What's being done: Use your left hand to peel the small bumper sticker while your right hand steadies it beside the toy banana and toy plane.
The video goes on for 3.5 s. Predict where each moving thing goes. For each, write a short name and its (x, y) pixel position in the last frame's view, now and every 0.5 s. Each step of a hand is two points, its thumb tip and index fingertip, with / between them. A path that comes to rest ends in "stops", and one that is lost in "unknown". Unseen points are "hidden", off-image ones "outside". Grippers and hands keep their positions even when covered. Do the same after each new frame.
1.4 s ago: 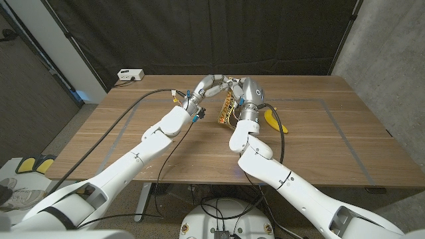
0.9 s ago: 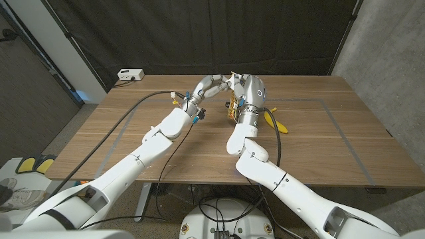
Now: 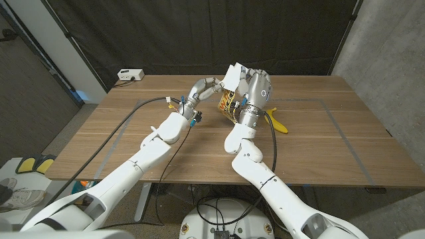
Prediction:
yellow bumper sticker with white backing: (230, 92) (229, 89) (227, 88) (227, 87) (229, 87) (221, 95) (207, 107) (201, 112)
left robot hand: (223, 85)/(221, 82) (217, 87)/(215, 84) (211, 88)/(209, 86) (210, 88)/(207, 86) (209, 87)/(207, 85) (209, 87)/(208, 82) (210, 89)/(212, 78) (214, 92)/(216, 80)
right robot hand: (243, 72)/(247, 70) (245, 72)/(250, 69) (248, 71)/(252, 69) (250, 71)/(254, 69) (252, 72)/(256, 70) (251, 70)/(260, 65) (249, 68)/(264, 60) (249, 69)/(264, 62)

